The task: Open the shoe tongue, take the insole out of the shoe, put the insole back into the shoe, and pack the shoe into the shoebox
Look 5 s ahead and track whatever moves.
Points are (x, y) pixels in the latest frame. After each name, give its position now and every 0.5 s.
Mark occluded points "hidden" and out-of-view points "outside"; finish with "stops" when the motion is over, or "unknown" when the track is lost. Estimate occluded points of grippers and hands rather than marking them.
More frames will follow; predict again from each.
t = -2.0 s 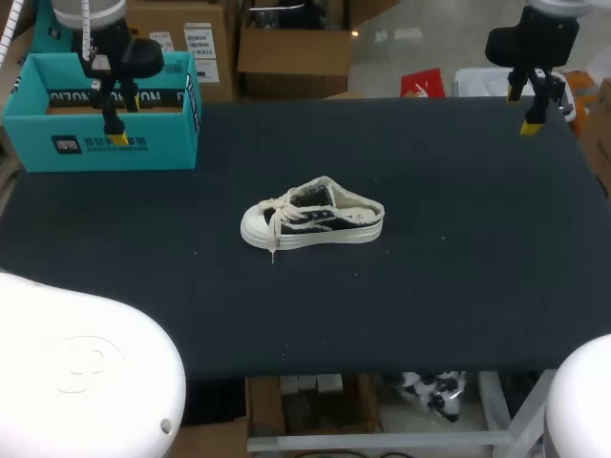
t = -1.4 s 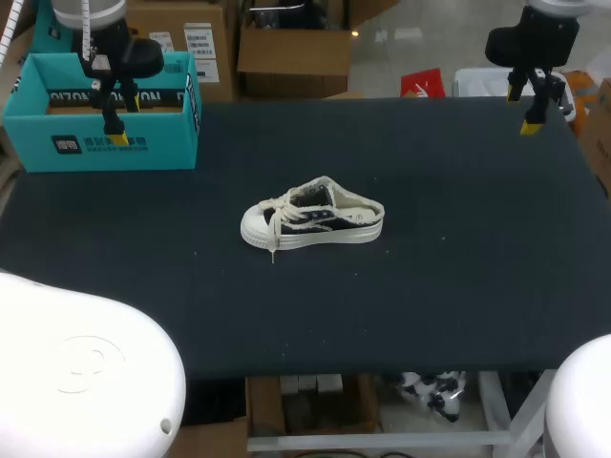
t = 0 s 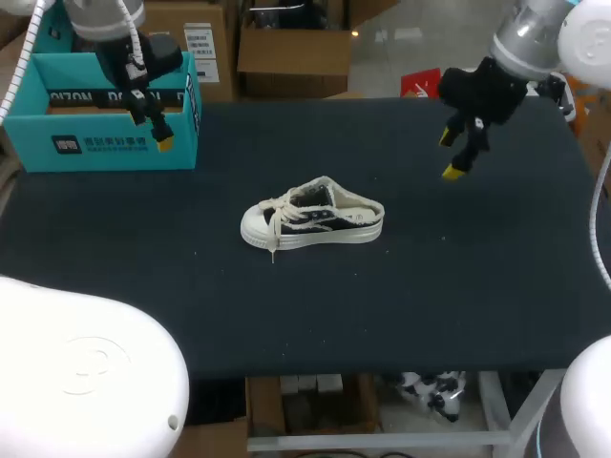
robot's left gripper: (153, 129) (158, 133) (178, 142) (213, 159) (239, 171) (247, 176) (252, 176) (257, 176) (264, 179) (287, 178) (312, 182)
robot's right gripper: (449, 155) (438, 169) (427, 176) (398, 198) (383, 215) (374, 220) (366, 221) (359, 221) stops

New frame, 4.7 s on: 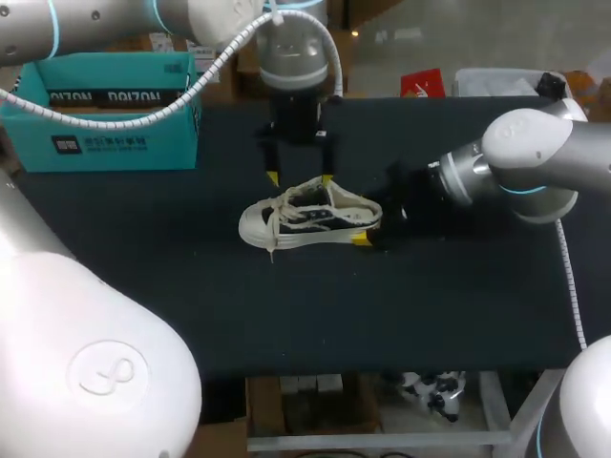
robot's left gripper: (299, 177) (318, 184) (322, 188) (314, 183) (277, 181) (257, 193) (264, 180) (280, 157) (292, 155) (304, 166) (311, 172)

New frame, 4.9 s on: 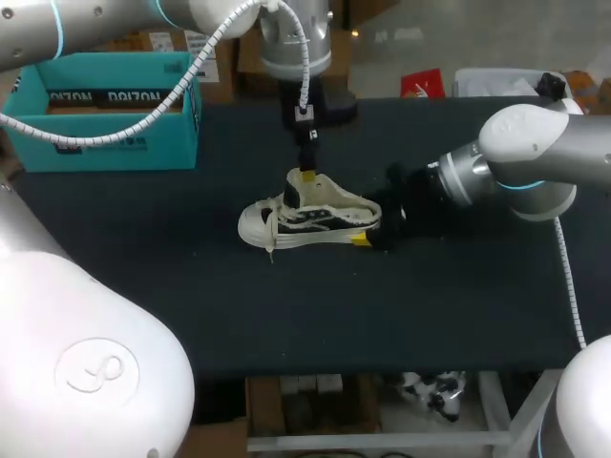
robot's left gripper: (310, 172) (322, 181) (317, 208) (317, 224) (318, 231) (316, 230) (320, 233) (319, 228) (320, 222) (321, 220) (324, 210)

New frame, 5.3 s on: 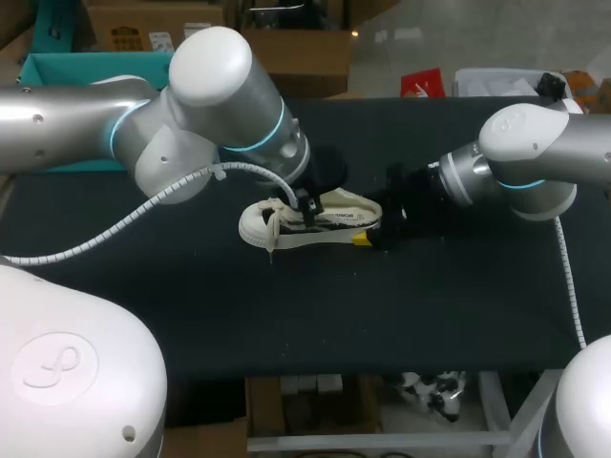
robot's left gripper: (319, 206) (320, 185) (324, 195) (329, 209) (326, 226) (324, 232) (323, 230) (325, 230) (327, 228) (327, 224) (328, 218)

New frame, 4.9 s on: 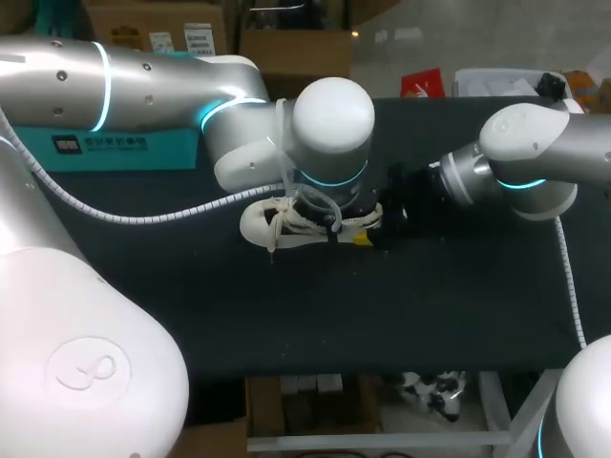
white and blue insole: (312, 222) (312, 221) (312, 221) (313, 218) (316, 213) (319, 210) (322, 209) stops
robot's left gripper: (328, 220) (325, 214) (324, 214) (325, 208) (337, 195) (332, 192) (329, 196) (338, 194) (340, 205) (346, 211) (356, 211)

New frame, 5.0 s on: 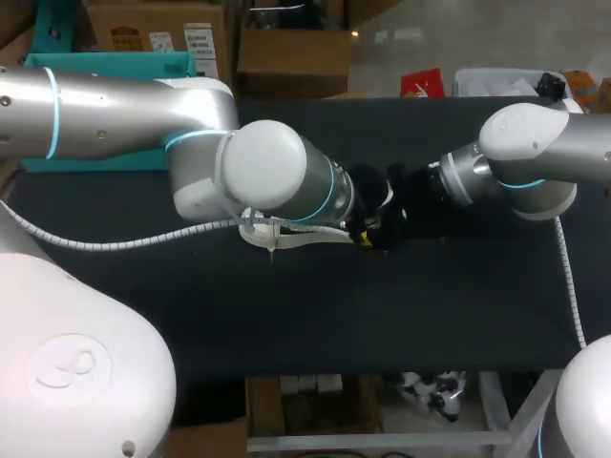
white and blue insole: (327, 207) (327, 207) (328, 204) (336, 190) (345, 181) (350, 173) (345, 170) (329, 170) (298, 171) (277, 171) (268, 171)
robot's left gripper: (356, 211) (354, 205) (348, 202) (340, 177) (358, 162) (351, 162) (350, 156) (331, 156) (297, 159) (276, 162) (268, 160)
robot's right gripper: (358, 223) (358, 223) (358, 223) (358, 223) (358, 223) (362, 222) (375, 221) (389, 211) (387, 202) stops

